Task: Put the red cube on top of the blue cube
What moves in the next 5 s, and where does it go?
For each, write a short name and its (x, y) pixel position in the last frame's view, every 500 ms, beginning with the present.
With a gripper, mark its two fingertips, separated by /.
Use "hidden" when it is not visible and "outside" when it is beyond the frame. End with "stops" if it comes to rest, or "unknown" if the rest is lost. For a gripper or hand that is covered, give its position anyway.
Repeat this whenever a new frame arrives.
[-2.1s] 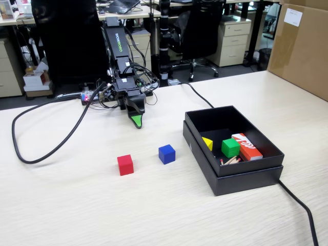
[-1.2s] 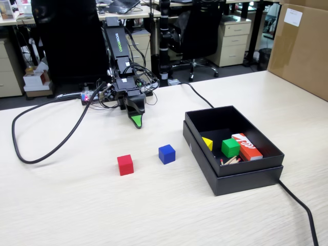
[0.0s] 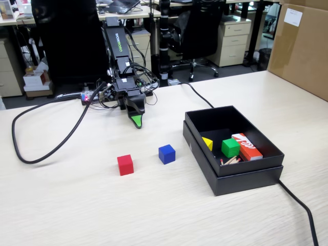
red cube: (126, 165) (126, 165) (126, 165) (126, 165) (126, 165) (126, 165) (126, 165) (124, 163) (136, 141) (156, 118) (165, 134)
black robot gripper: (139, 128)/(139, 126) (135, 120)/(135, 116) (129, 121)/(126, 119) (123, 130)/(117, 134) (125, 146)/(124, 157) (126, 157)/(128, 170) (125, 160)/(127, 174) (123, 159)/(124, 173) (136, 139)/(138, 151) (154, 116)/(159, 127) (163, 131)/(169, 143)

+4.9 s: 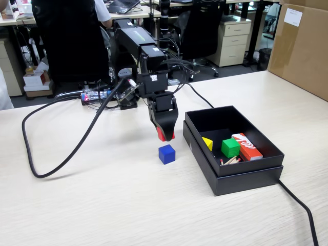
red cube: (165, 132) (167, 141) (167, 141) (166, 140) (165, 140) (165, 141) (165, 142) (166, 144) stops
black robot gripper: (162, 130)/(169, 141) (165, 138)/(170, 150) (164, 138)/(170, 150) (163, 138)/(169, 149) (163, 138)/(169, 148) (162, 138)/(168, 149) (162, 139)/(168, 150) (162, 139)/(170, 151) (161, 138)/(172, 145) (154, 132)/(164, 134) (144, 125)/(151, 124)

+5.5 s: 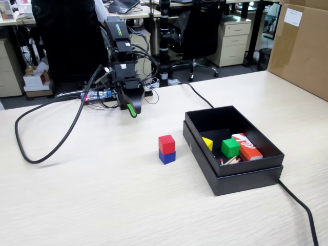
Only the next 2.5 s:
black robot gripper: (134, 117)/(138, 114) (135, 124)/(137, 122) (136, 129)/(136, 127) stops

